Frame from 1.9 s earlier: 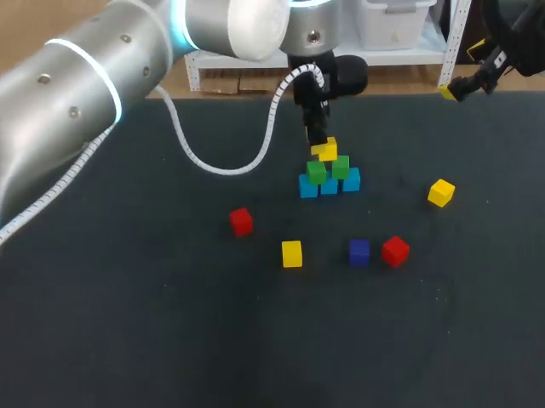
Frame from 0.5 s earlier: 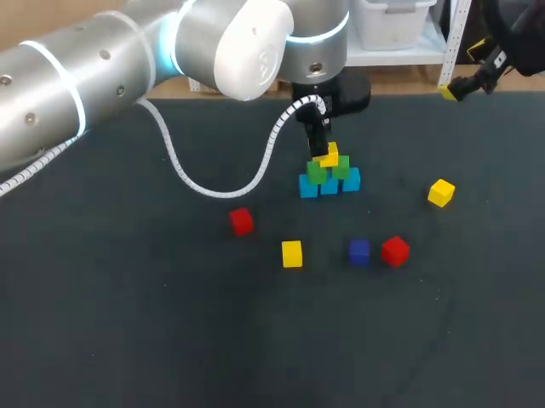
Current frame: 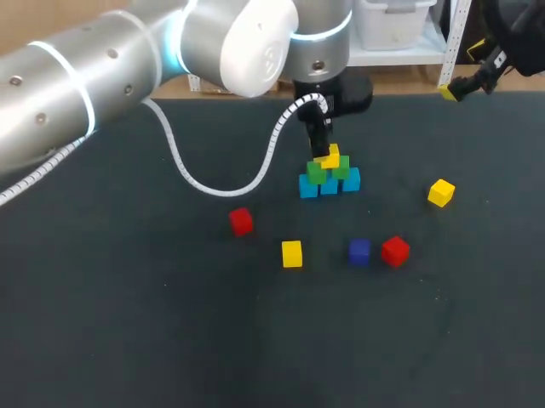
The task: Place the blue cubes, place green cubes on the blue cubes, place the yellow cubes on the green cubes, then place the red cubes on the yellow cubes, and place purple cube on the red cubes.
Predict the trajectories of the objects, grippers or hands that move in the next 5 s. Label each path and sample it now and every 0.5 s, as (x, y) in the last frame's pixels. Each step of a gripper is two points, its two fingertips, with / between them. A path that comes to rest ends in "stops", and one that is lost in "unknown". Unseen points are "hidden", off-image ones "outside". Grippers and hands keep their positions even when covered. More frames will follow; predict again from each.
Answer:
yellow cube: (292, 254) (292, 254) (292, 254) (292, 254) (292, 254) (292, 254) (292, 254) (293, 243) (288, 196) (291, 164) (302, 155)
robot's left gripper: (317, 146)/(320, 158) (317, 144)/(320, 159) (317, 137)/(322, 159) (301, 135)/(311, 172) (289, 170)/(296, 212) (291, 215)/(294, 260) (294, 230)/(295, 274) (289, 241)/(291, 257) (282, 182)/(284, 195) (293, 150)/(294, 164) (300, 142)/(302, 155)

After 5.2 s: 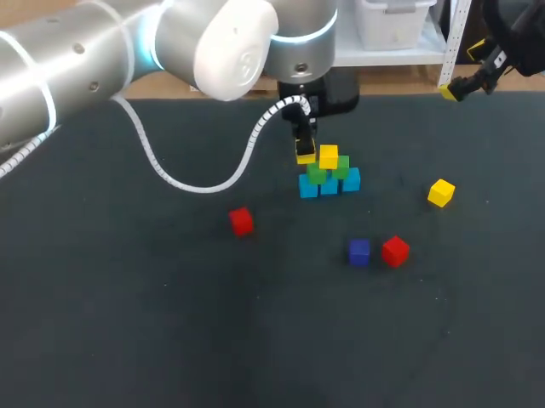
yellow cube: (306, 151) (308, 154) (309, 155) (310, 156) (309, 157) (309, 158) (292, 167) (250, 189) (255, 191) stops
robot's left gripper: (303, 141)/(305, 154) (306, 144)/(308, 157) (308, 144)/(310, 157) (309, 146)/(311, 159) (307, 146)/(309, 159) (308, 147)/(310, 160) (307, 145)/(310, 162) (297, 137)/(302, 160) (251, 135)/(267, 169) (249, 165)/(258, 201) (246, 172)/(253, 206)

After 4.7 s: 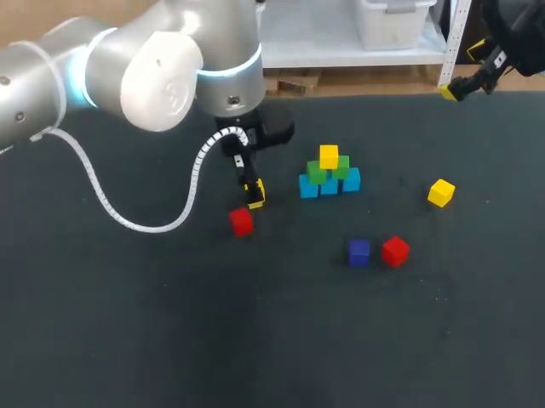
yellow cube: (255, 191) (255, 191) (255, 192) (276, 153) (300, 150) (306, 150) (308, 154) (308, 158) (311, 158) stops
robot's left gripper: (246, 168)/(255, 204) (250, 176)/(256, 211) (253, 183)/(256, 195) (276, 144)/(277, 155) (301, 141)/(301, 153) (308, 138)/(309, 149) (309, 147)/(310, 158) (307, 149)/(308, 160) (309, 148)/(311, 159) stops

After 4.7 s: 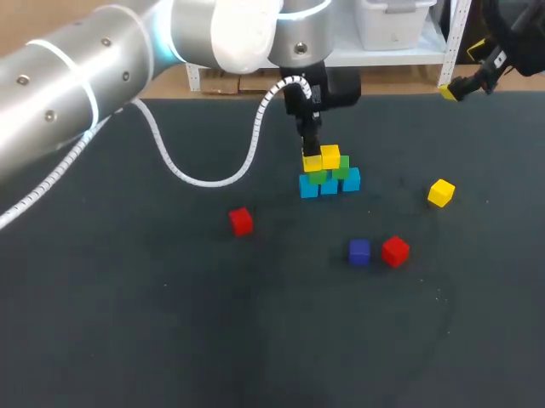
robot's left gripper: (311, 150)/(313, 161) (312, 150)/(314, 161) (312, 150)/(314, 163) (312, 150)/(314, 163) (313, 151)/(315, 162) (313, 149)/(315, 166) (307, 127)/(315, 158) (273, 98)/(286, 125) (221, 90)/(246, 119) (157, 107)/(195, 134) (154, 105)/(194, 130)

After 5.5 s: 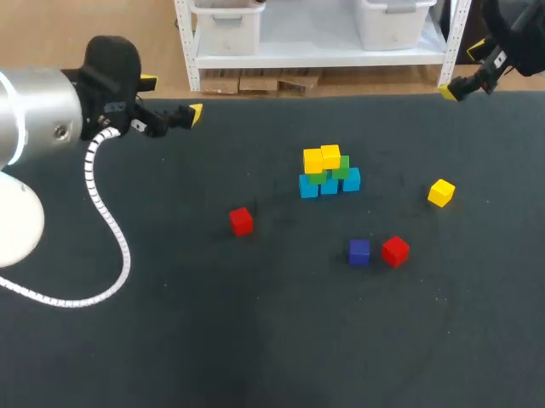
yellow cube: (441, 193) (441, 193) (441, 193) (441, 193) (441, 193) (441, 193) (438, 190) (419, 173) (401, 156) (386, 149) (372, 147)
robot's right gripper: (445, 92)/(473, 57) (445, 92)/(473, 57) (443, 101)/(470, 66) (434, 142)/(456, 108) (439, 190)/(460, 162) (433, 204)/(454, 177) (440, 205)/(454, 187) (445, 194)/(449, 183) (416, 152)/(414, 138) (388, 160)/(383, 146) (368, 155)/(364, 142)

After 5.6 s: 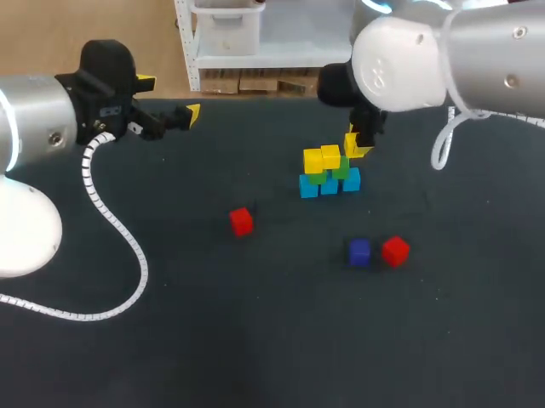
yellow cube: (355, 145) (353, 149) (351, 152) (349, 156) stops
robot's right gripper: (360, 152)/(356, 139) (354, 156)/(351, 144) (351, 158)/(349, 147) (354, 162)/(352, 151) (353, 162)/(351, 151) (352, 161)/(350, 150) (352, 162)/(349, 151) (351, 164)/(348, 151) (355, 170)/(349, 136) (379, 159)/(378, 124) (389, 190)/(397, 154)

